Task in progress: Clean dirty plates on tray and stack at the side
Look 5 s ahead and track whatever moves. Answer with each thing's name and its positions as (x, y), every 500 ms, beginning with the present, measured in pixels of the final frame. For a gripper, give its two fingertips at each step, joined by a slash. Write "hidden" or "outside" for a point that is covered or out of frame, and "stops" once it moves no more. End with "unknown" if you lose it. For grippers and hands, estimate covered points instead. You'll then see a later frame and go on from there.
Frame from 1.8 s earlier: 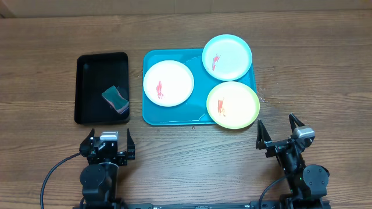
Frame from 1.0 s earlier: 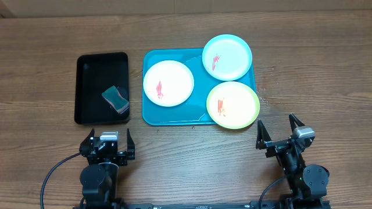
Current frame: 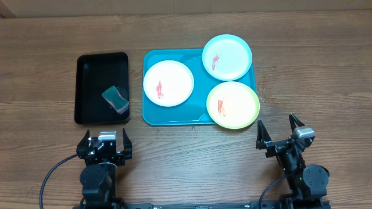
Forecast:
robot's left gripper: (90, 132)/(122, 130) (105, 128)/(136, 132) (102, 125)/(138, 134) (92, 108)/(131, 118) (79, 75)/(123, 83) (122, 71)/(157, 87) (153, 73)/(182, 85) (112, 80)/(140, 70) (90, 92)/(114, 80) (95, 96)/(119, 84) (100, 90)/(118, 81)
robot's right gripper: (260, 121)/(289, 115) (257, 122)/(286, 114) (257, 123)/(287, 110) (255, 103)/(285, 89) (253, 76)/(281, 70) (237, 67)/(264, 62) (236, 60)/(262, 63) (203, 61)/(219, 63) (196, 74)/(203, 75) (190, 80)/(198, 80) (192, 83)/(196, 83)

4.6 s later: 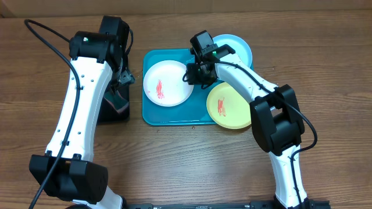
green and pink sponge: (116, 99) (116, 99) (116, 99) (116, 99) (116, 99) (116, 99) (118, 102) (119, 88) (130, 81) (148, 85) (166, 89)
robot's left gripper: (95, 95)/(120, 83) (100, 90)/(118, 81) (109, 94)/(119, 89) (112, 95)/(123, 89) (112, 100)/(124, 92) (111, 99)/(120, 93) (117, 100)/(117, 100) (114, 89)/(114, 89) (150, 68)/(150, 68) (156, 87)/(156, 87) (180, 94)/(180, 94)
robot's right gripper: (189, 81)/(198, 80) (192, 83)/(195, 83) (193, 83)/(194, 83) (193, 83)/(194, 83) (193, 83)/(193, 83) (193, 83)/(193, 83) (193, 83)/(193, 83) (193, 83)/(193, 83) (196, 85)/(196, 85) stops

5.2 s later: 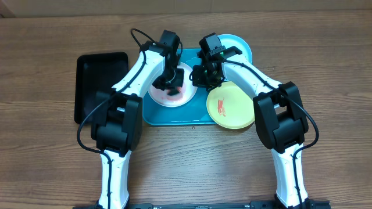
white plate: (173, 84) (171, 88) (170, 92) stops
green and pink sponge: (173, 91) (174, 92) (175, 93) (163, 101) (174, 96) (177, 96) (176, 98) (171, 100) (167, 101) (172, 98) (177, 95)
robot's left gripper: (172, 86)/(172, 86) (156, 94)/(156, 94) (177, 89)/(178, 89) (156, 98)/(157, 98) (180, 94)/(180, 94) (156, 97)/(156, 97) (178, 95)/(178, 95) (169, 88)/(169, 88) (171, 101)/(171, 101) (176, 89)/(176, 89) (159, 98)/(160, 98)
robot's right gripper: (196, 85)/(196, 85) (195, 91)/(195, 91) stops

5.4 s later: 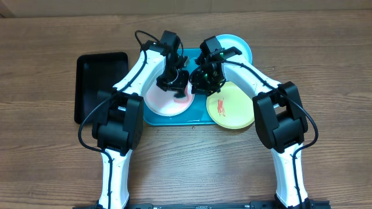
white plate: (169, 93) (169, 93) (169, 99) (183, 86) (196, 72) (206, 60) (210, 49) (196, 54) (188, 68) (182, 82) (180, 88)
green and pink sponge: (181, 93) (168, 90) (161, 102) (158, 89) (155, 77) (152, 70) stops
robot's left gripper: (182, 89)/(183, 89) (163, 86)/(163, 86) (159, 99)/(160, 99) (165, 85)/(165, 85) (148, 60)/(149, 60) (152, 64)/(152, 64) (148, 64)/(148, 64) stops
robot's right gripper: (193, 93)/(194, 93) (194, 92)/(194, 92) (194, 97)/(194, 97) (198, 96)/(198, 96) (223, 74)/(223, 74) (232, 62)/(232, 62) (234, 57)/(234, 57) (220, 65)/(220, 65) (207, 93)/(208, 93) (195, 89)/(208, 89) (200, 80)/(208, 78)

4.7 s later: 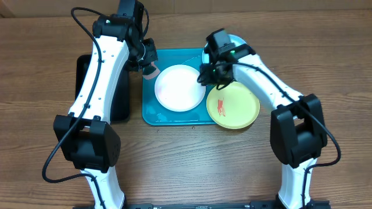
white plate: (180, 88) (180, 88) (179, 86) (179, 81) (179, 81) (179, 82) (179, 81) (179, 85) (190, 76) (201, 67) (205, 64)
green and pink sponge: (151, 71) (151, 71) (153, 71) (159, 73) (165, 82) (176, 91) (168, 90) (168, 70) (161, 64) (153, 62) (153, 62)
robot's left gripper: (148, 64)/(148, 64) (148, 64)/(148, 64) (151, 64)/(151, 63) (158, 67)/(158, 67) (165, 75)/(165, 75) (179, 89)/(179, 89) (163, 83)/(163, 83) (168, 65)/(168, 65) (153, 53)/(153, 53) stops
robot's right gripper: (201, 80)/(213, 79) (200, 83)/(207, 82) (203, 85)/(203, 85) (204, 86)/(204, 86) (204, 87)/(204, 87) (204, 87)/(204, 87) (204, 87)/(204, 87) (203, 89)/(203, 89) (214, 82)/(214, 82) (233, 70)/(233, 70) (233, 71)/(233, 71)

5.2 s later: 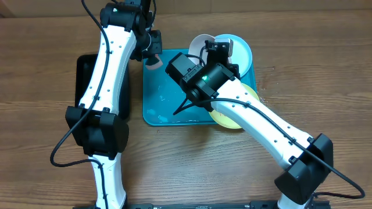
white plate: (208, 60) (208, 58) (208, 57) (216, 53) (270, 53) (291, 73) (291, 84) stops
green and pink sponge: (153, 62) (153, 62) (153, 62) (153, 62) (154, 63) (155, 63) (158, 63) (161, 63) stops
yellow plate: (233, 105) (233, 105) (233, 105) (233, 105) (233, 105) (233, 105) (233, 105) (233, 105) (233, 105) (227, 104) (213, 100)
robot's left gripper: (152, 54)/(152, 54) (152, 55)/(152, 55) (152, 55)/(152, 55) (152, 55)/(152, 55) (153, 55)/(153, 55) (154, 55)/(154, 55) (157, 55)/(157, 55) (160, 55)/(160, 55) stops
robot's right gripper: (235, 70)/(235, 70) (236, 68)/(236, 68) (235, 68)/(235, 68) (245, 65)/(245, 65) (299, 68)/(299, 68) (317, 93)/(317, 93) (304, 97)/(313, 106) (283, 89)/(294, 97) (256, 99)/(267, 103) (260, 107)/(261, 107) (256, 108)/(256, 108)

